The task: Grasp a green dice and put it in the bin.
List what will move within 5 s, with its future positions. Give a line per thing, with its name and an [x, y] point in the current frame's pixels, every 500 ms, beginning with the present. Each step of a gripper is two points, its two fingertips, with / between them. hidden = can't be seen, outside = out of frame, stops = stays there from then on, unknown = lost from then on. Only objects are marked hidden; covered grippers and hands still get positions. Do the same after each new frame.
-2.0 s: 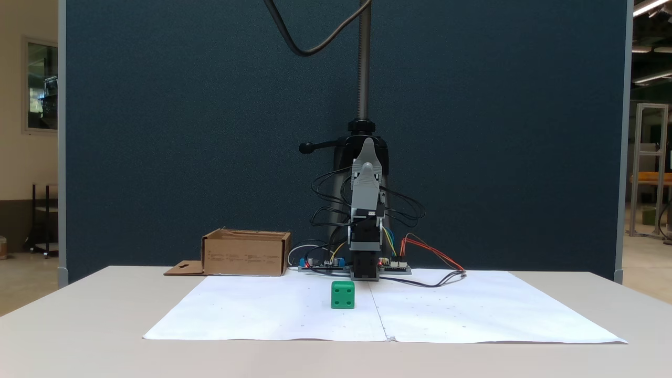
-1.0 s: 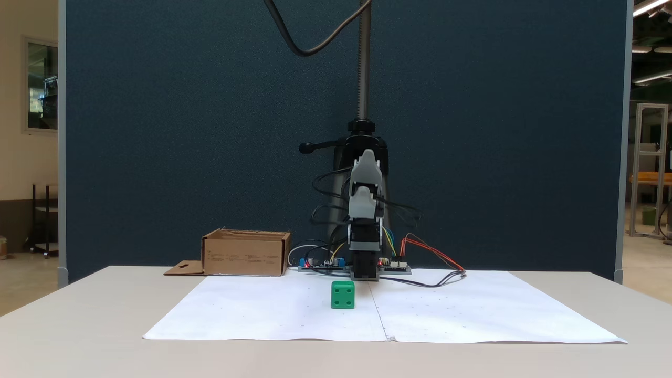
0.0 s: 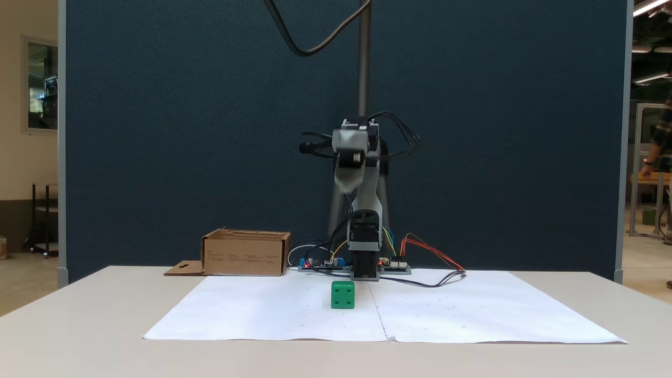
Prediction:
grey robot gripper: [349, 141]/[345, 193] [336, 209]/[341, 226] [337, 232]/[342, 239] [336, 238]/[341, 242] [338, 243]/[342, 247] [340, 250]/[344, 253] [342, 256]/[346, 259] [342, 266]/[346, 267] [342, 276]/[346, 275] [337, 294]/[343, 292] [337, 302]/[343, 298]

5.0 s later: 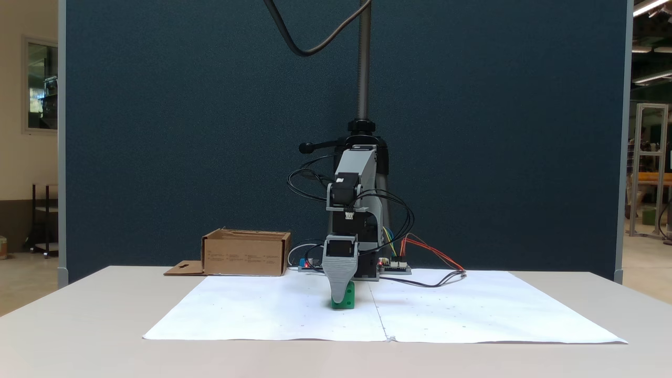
green dice: [342, 295] [342, 295] [342, 295] [341, 293] [327, 226] [276, 195] [249, 197] [242, 218] hidden hidden hidden
grey robot gripper: [337, 302]/[343, 298] [339, 305]/[344, 300] [341, 308]/[345, 301] [340, 306]/[344, 300] [322, 235]/[332, 234] [261, 199]/[282, 206] [234, 200]/[258, 207] [226, 221]/[254, 226] [236, 217]/[265, 225] [294, 199]/[310, 217] [352, 181]/[356, 208]

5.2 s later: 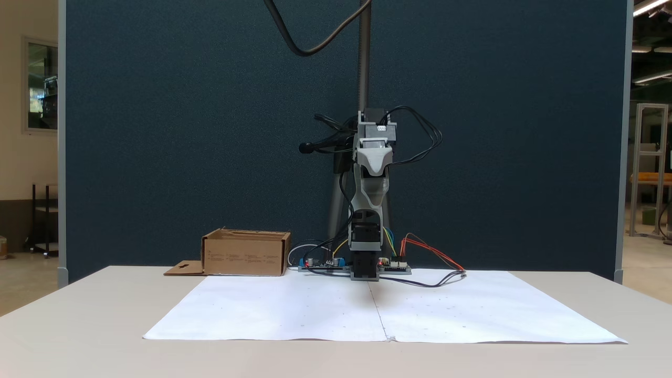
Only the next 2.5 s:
grey robot gripper: [375, 173]/[374, 205] [370, 197]/[372, 233] [366, 216]/[369, 256] [364, 219]/[366, 261] [364, 199]/[366, 242] [364, 184]/[366, 227]

